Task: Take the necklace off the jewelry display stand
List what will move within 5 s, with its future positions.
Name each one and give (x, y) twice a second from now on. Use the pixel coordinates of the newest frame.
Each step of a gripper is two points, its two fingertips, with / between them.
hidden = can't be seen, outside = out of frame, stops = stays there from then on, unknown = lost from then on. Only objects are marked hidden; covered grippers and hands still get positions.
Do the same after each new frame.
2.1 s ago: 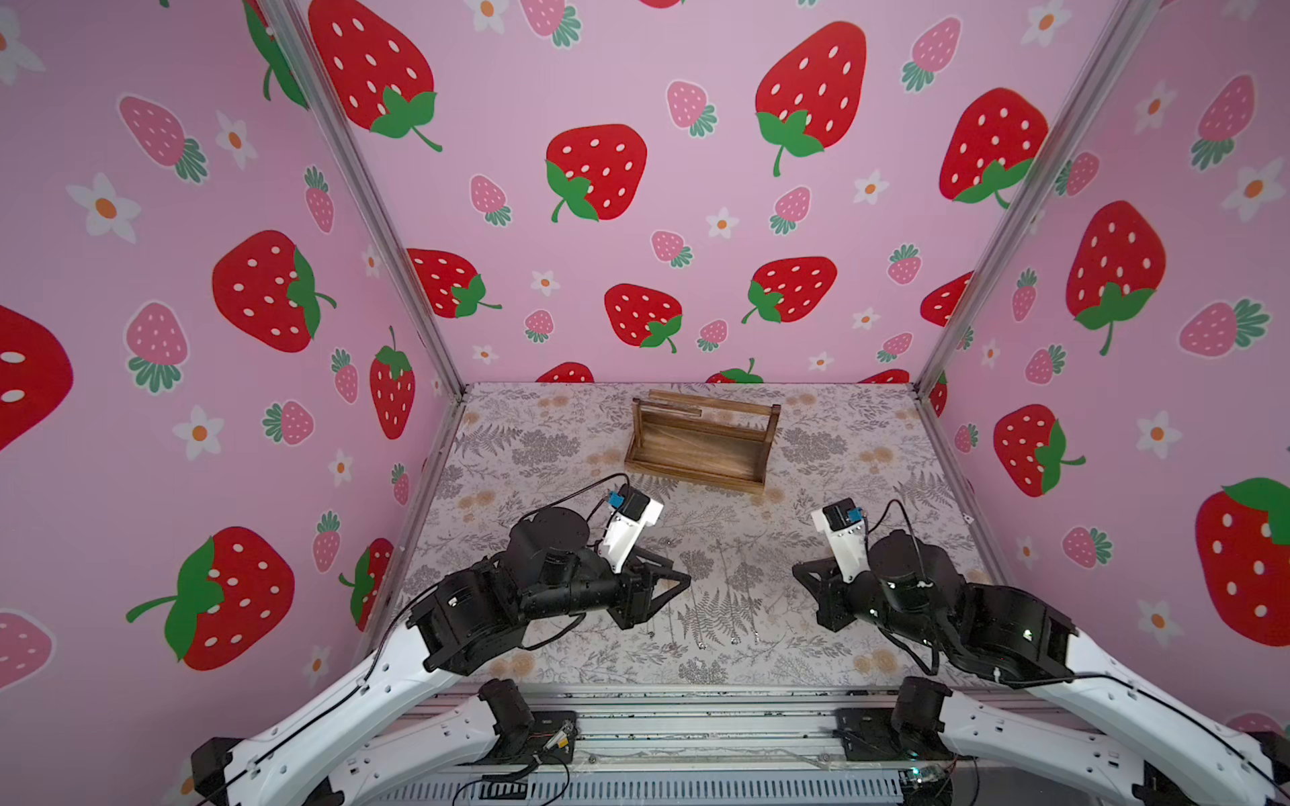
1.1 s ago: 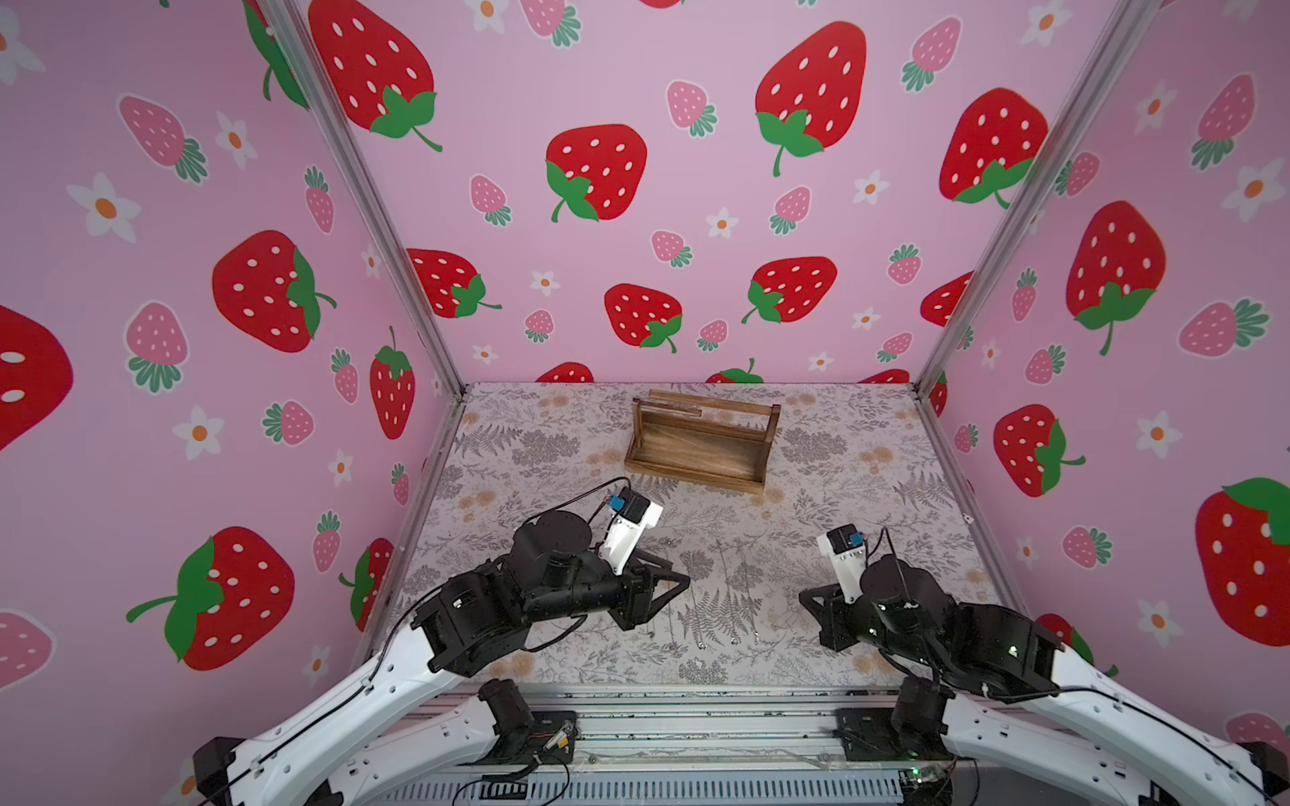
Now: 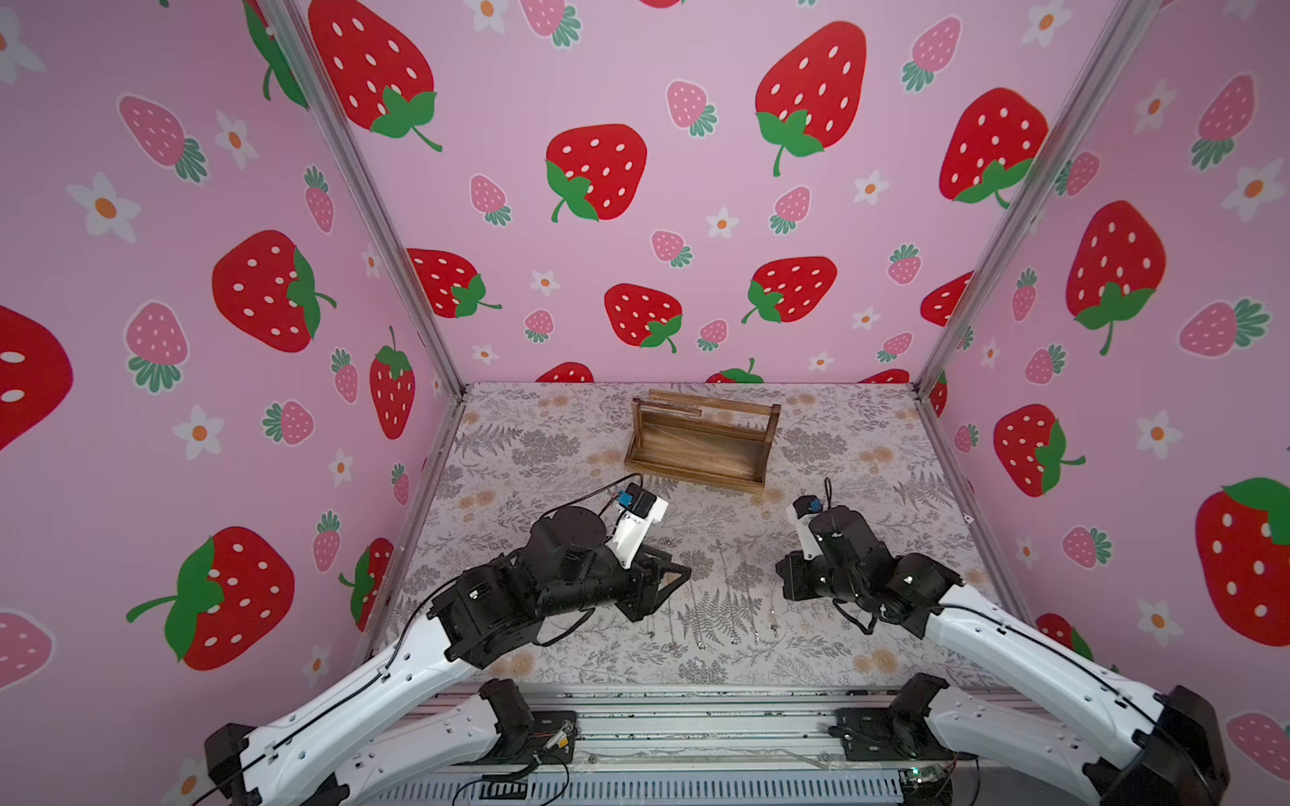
robot's left gripper: (672, 560)/(689, 574) (665, 565)/(683, 578) (668, 567)/(686, 580) (669, 568)/(687, 582) (670, 568)/(688, 583) (670, 568)/(688, 582) (672, 567)/(690, 581) (673, 566)/(691, 580) (673, 567)/(691, 581) (670, 547)/(691, 559) (625, 528)/(663, 530)
robot's right gripper: (779, 567)/(779, 567) (770, 562)/(771, 562) (766, 561)/(766, 561) (761, 552)/(761, 552) (761, 550)/(761, 550) (762, 546)/(762, 546) (762, 545)/(764, 545) (759, 545)/(764, 545) (755, 534)/(764, 535) (768, 522)/(788, 522) (805, 513)/(854, 513)

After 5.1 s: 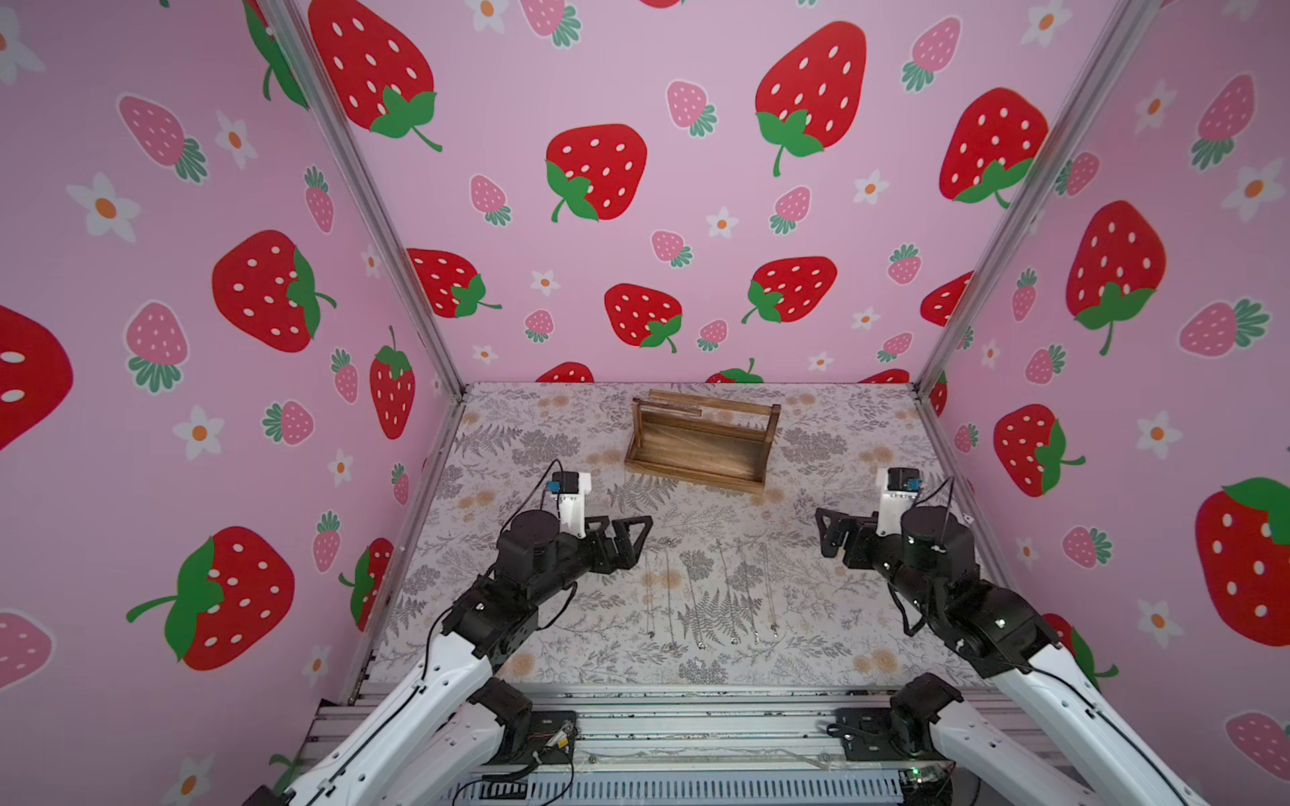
robot's left gripper: (609, 519)/(649, 520) (543, 517)/(589, 505) (542, 532)/(586, 518) (550, 535)/(591, 522) (547, 540)/(589, 527) (550, 541)/(593, 528) (540, 539)/(585, 525) (537, 527)/(586, 516) (526, 510)/(580, 513) (497, 528)/(548, 523) (520, 506)/(567, 507)
robot's right gripper: (819, 512)/(871, 514) (865, 516)/(922, 529) (786, 506)/(833, 508) (750, 444)/(790, 447) (774, 430)/(814, 438) (769, 431)/(808, 440) (784, 471)/(828, 478) (823, 517)/(873, 523) (842, 523)/(897, 526) (843, 510)/(894, 514) (845, 488)/(894, 492)

